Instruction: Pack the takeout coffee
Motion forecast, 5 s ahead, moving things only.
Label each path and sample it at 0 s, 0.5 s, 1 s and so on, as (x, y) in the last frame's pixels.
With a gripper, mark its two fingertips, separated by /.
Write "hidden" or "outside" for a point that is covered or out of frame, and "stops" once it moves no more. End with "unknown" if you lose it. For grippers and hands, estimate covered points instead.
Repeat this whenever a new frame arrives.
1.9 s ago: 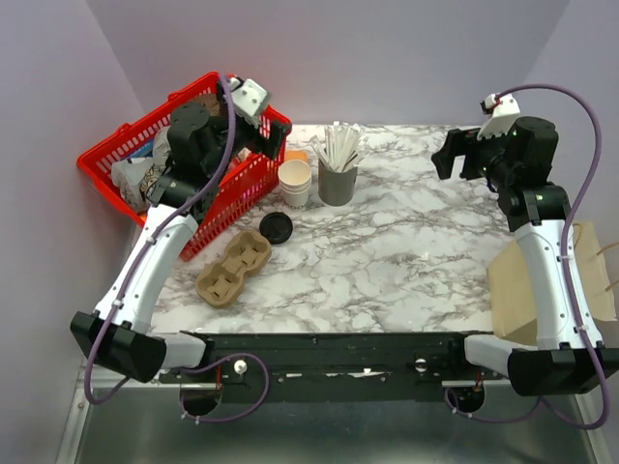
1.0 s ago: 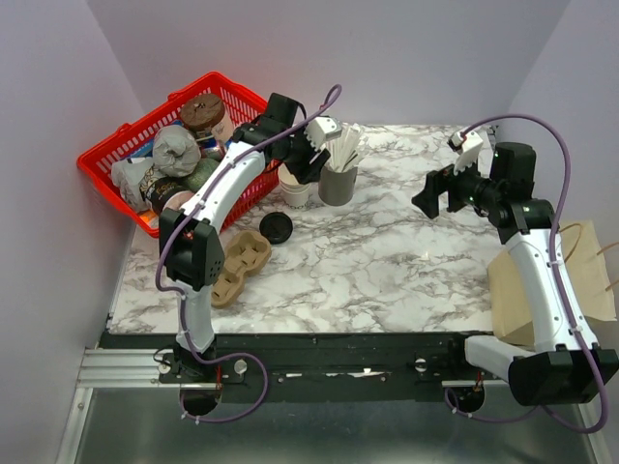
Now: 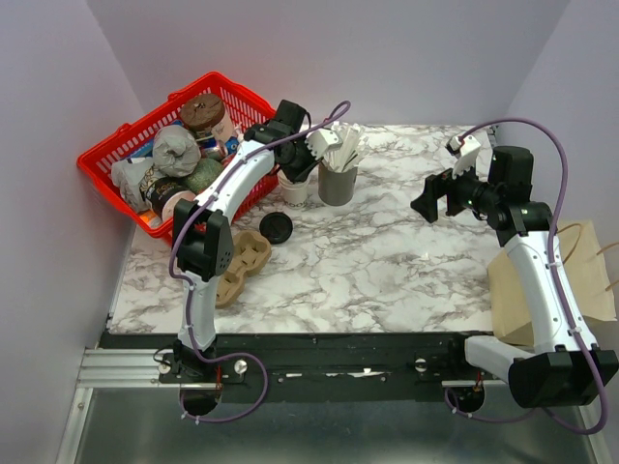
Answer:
white paper cup: (294, 180) (294, 180) (292, 180) (301, 186) (307, 184) (307, 189) (308, 206) (313, 216) stops
white paper cup: (294, 186) (294, 186) (293, 186) (302, 192) (309, 189) (309, 194) (311, 212) (316, 221) (316, 223) (314, 224) (317, 230)
robot's left gripper: (304, 178)/(305, 180) (304, 180)/(304, 180) (303, 175)/(303, 175) (307, 180)/(307, 180) (312, 169)/(312, 169) (310, 179)/(310, 179) (313, 190)/(313, 190) (318, 202)/(318, 202) (323, 205)/(323, 205) (320, 204)/(320, 204) (319, 200)/(319, 200)
robot's right gripper: (413, 203)/(440, 187) (412, 203)/(439, 188) (412, 203)/(439, 188) (411, 203)/(436, 188) (407, 199)/(433, 187) (361, 189)/(385, 187) (337, 194)/(358, 200) (327, 201)/(346, 209) (326, 203)/(344, 212) stops

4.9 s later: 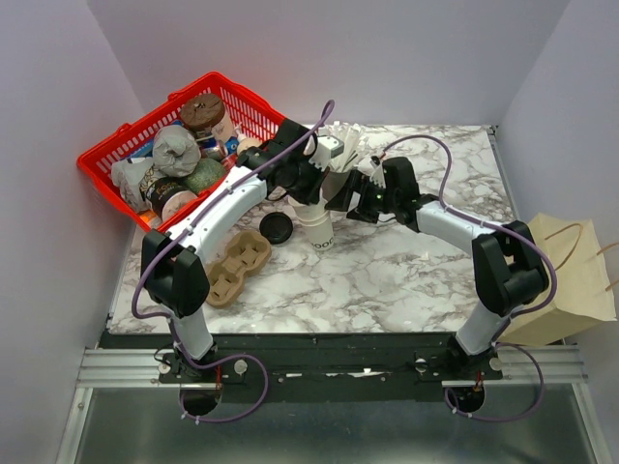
white paper cup: (312, 215) (313, 209) (313, 204) (355, 192) (377, 230) hidden hidden hidden (383, 234) stops
robot's left gripper: (319, 201)/(319, 201) (320, 195)/(320, 195) (318, 195)/(318, 195) (356, 191)/(356, 191) (387, 236)/(387, 236) (398, 245)/(398, 245) (391, 250)/(391, 250) (389, 222)/(393, 240) (326, 219)/(332, 241) (331, 224)/(336, 244) (325, 220)/(330, 239)
robot's right gripper: (327, 207)/(347, 215) (333, 204)/(355, 204) (342, 208)/(365, 201) (427, 136)/(459, 137) (452, 138)/(487, 141) (453, 150)/(488, 153) (453, 153)/(487, 157) (450, 148)/(484, 152) (446, 148)/(479, 151) (445, 146)/(478, 149) (444, 139)/(476, 142)

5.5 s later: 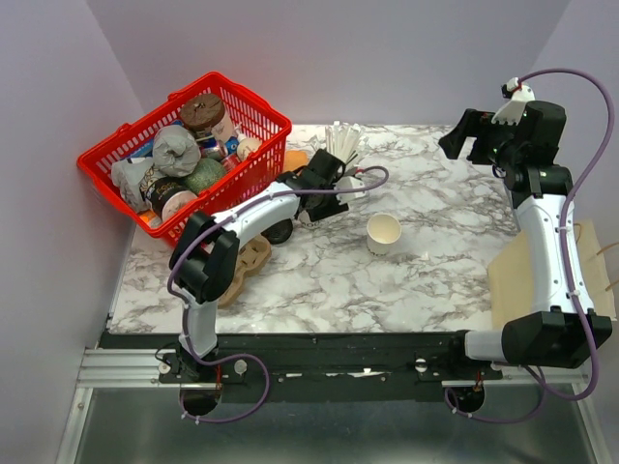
white paper cup: (310, 208) (304, 195) (299, 190) (297, 188) stops
robot's left gripper: (316, 195)/(321, 214) (307, 182)/(313, 200) (304, 179)/(309, 196) (300, 181)/(306, 198) (298, 164)/(310, 187) (286, 208)/(297, 231) (291, 230)/(300, 239) (290, 233)/(295, 239) (288, 232)/(292, 237) stops
robot's right gripper: (443, 140)/(475, 143) (443, 140)/(475, 143) (442, 142)/(474, 145) (442, 142)/(474, 145) (426, 173)/(452, 165) (399, 214)/(415, 198) stops

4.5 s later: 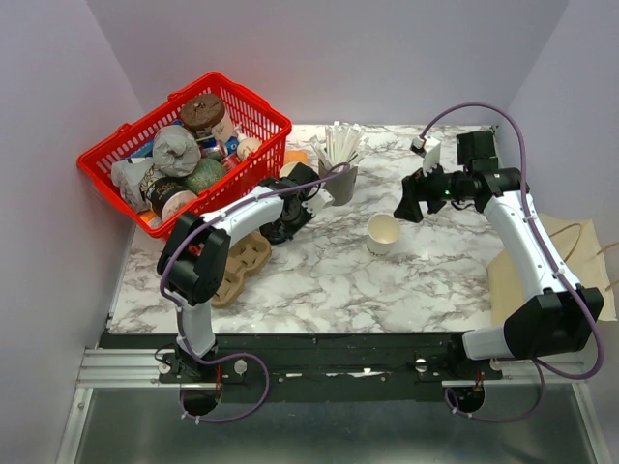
robot's left gripper: (286, 236)/(288, 237) (286, 236)/(287, 238) (286, 238)/(286, 239) (285, 240)/(285, 240) (279, 223)/(279, 223) (278, 222)/(283, 230) (284, 234)/(288, 240) (286, 238)/(288, 242) (285, 241)/(288, 244) (284, 239)/(287, 243) (280, 234)/(283, 239)

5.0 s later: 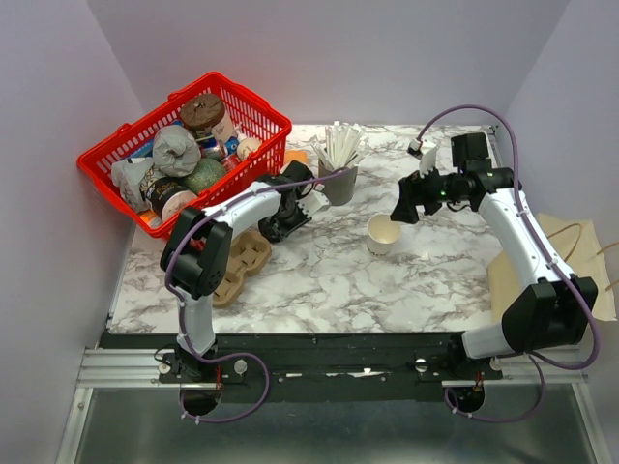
white paper cup: (383, 234) (383, 234) (383, 234) (383, 234) (383, 234) (383, 234) (382, 234) (372, 241) (358, 254) (351, 261) (349, 262)
black plastic lid: (274, 225) (272, 223) (271, 222) (272, 220) (284, 214) (292, 209) (290, 205) (284, 200) (280, 198) (295, 204) (321, 217)
robot's left gripper: (280, 234)/(283, 239) (279, 232)/(280, 234) (278, 235)/(278, 236) (280, 229)/(280, 229) (290, 219)/(290, 219) (301, 218)/(301, 218) (297, 217)/(297, 217) (292, 209)/(292, 209) (288, 202)/(288, 202) (297, 216)/(297, 216) (328, 218)/(328, 218)
robot's right gripper: (392, 216)/(410, 203) (392, 215)/(410, 201) (392, 215)/(409, 202) (392, 215)/(409, 202) (392, 212)/(410, 198) (388, 251)/(391, 222) (383, 254)/(382, 228) (375, 252)/(374, 248) (356, 266)/(356, 265) (355, 282)/(350, 263) (376, 231)/(385, 212)

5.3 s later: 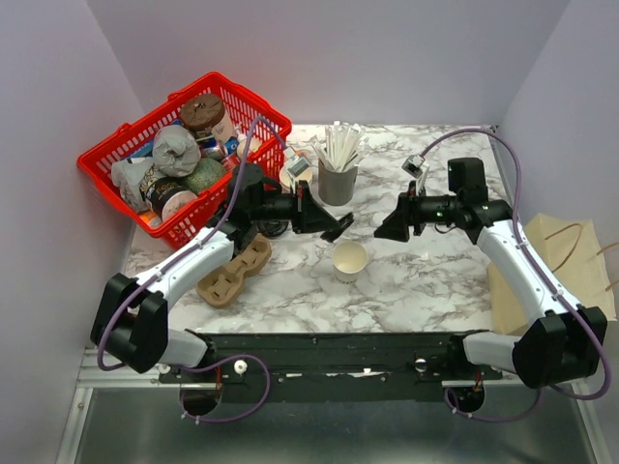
black plastic lid: (338, 227) (344, 242) (349, 254) (350, 255) (350, 255) (349, 255) (348, 255) (349, 254) (349, 250) (346, 246) (344, 244)
robot's left gripper: (341, 224)/(341, 224) (351, 245)/(351, 245) (353, 247)/(353, 247) (350, 241)/(350, 241) (346, 221)/(350, 223) (308, 203)/(317, 210) (301, 199)/(309, 205) (301, 198)/(309, 204) (303, 198)/(311, 203) (298, 215)/(307, 224) (312, 220)/(321, 234)
robot's right gripper: (375, 232)/(384, 222) (373, 236)/(380, 226) (372, 238)/(380, 229) (375, 240)/(382, 226) (366, 262)/(364, 242) (367, 274)/(360, 260) (366, 273)/(360, 261) (362, 272)/(359, 266) (360, 264)/(359, 263) (357, 237)/(357, 237) (351, 250)/(351, 250)

